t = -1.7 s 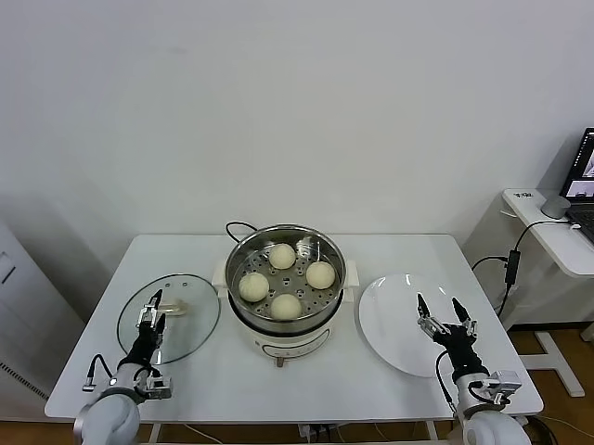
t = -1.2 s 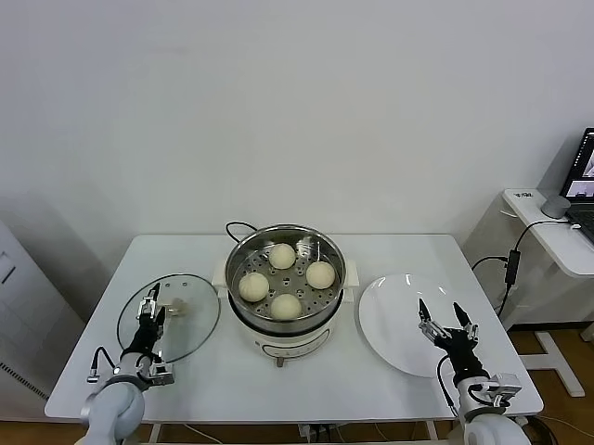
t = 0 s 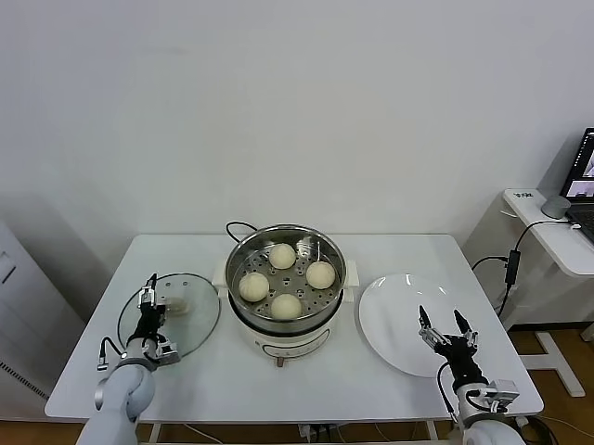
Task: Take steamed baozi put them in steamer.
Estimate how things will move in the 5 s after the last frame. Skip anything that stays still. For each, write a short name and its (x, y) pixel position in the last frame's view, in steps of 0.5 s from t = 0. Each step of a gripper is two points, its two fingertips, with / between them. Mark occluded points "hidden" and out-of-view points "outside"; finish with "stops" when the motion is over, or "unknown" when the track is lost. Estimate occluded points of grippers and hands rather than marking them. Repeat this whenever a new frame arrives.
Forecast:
glass lid with cream handle: (169, 316) (170, 314) (162, 313) (154, 310) (147, 290) (168, 268) (223, 258) (269, 260) (291, 262) (289, 264) (287, 266)
robot's left gripper: (154, 277)/(163, 299) (156, 279)/(162, 295) (157, 289)/(159, 292) (139, 288)/(140, 290) (122, 269)/(123, 271) (135, 238)/(137, 240) (204, 220)/(205, 222) (262, 224)/(263, 227) (281, 228)/(281, 230) (278, 230)/(279, 233) (276, 234)/(277, 237)

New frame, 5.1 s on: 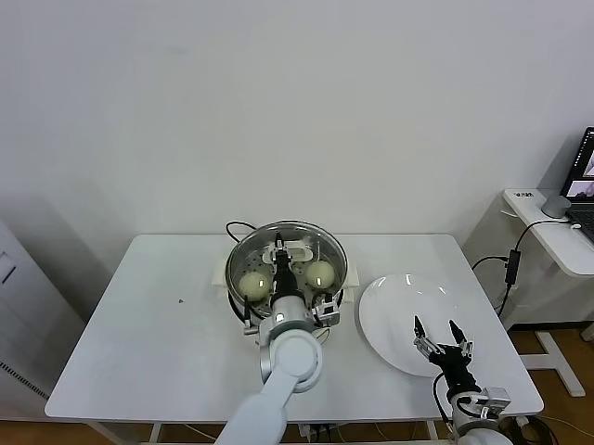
robot's left gripper: (276, 235)/(277, 237) (275, 235)/(276, 238) (275, 238)/(275, 240) (274, 240)/(275, 242) (274, 238)/(276, 252) (272, 236)/(278, 263) (267, 236)/(276, 264) (231, 235)/(250, 261) (153, 271)/(189, 287) (145, 290)/(189, 300) (172, 336)/(215, 345)
robot's right gripper: (454, 323)/(421, 317) (453, 323)/(421, 318) (452, 323)/(419, 318) (451, 323)/(419, 318) (449, 323)/(417, 317) (448, 322)/(416, 317) (447, 323)/(415, 317) (435, 319)/(403, 315) (425, 313)/(392, 313) (428, 332)/(395, 330) (428, 352)/(393, 350)

